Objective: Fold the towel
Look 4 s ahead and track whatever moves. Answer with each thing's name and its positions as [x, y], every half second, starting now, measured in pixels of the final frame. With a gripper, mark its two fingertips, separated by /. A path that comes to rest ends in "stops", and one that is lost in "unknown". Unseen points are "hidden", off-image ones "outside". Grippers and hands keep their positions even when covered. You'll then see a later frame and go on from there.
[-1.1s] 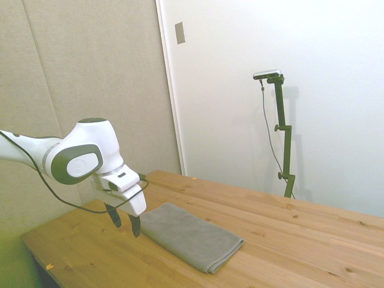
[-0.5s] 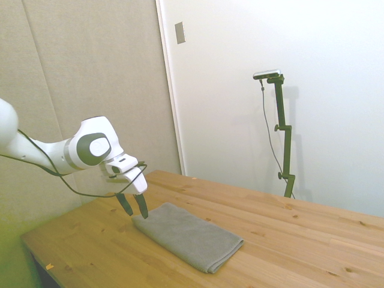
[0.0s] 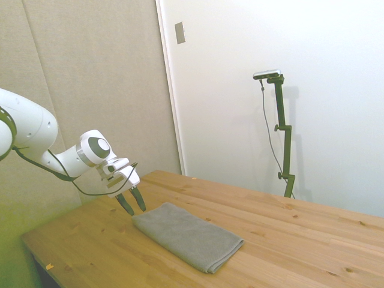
gray towel: [188, 235] [188, 235] [188, 235] [189, 236] [190, 236] [192, 234] [194, 232] [202, 234] [211, 243]
gripper: [147, 208]/[136, 212] [150, 209]/[141, 215] [156, 212]/[148, 218] [155, 214]/[148, 219] [151, 218]/[148, 221] [152, 216]/[151, 217] [170, 198]/[170, 198] [185, 198]/[185, 198] [211, 224]/[211, 224]

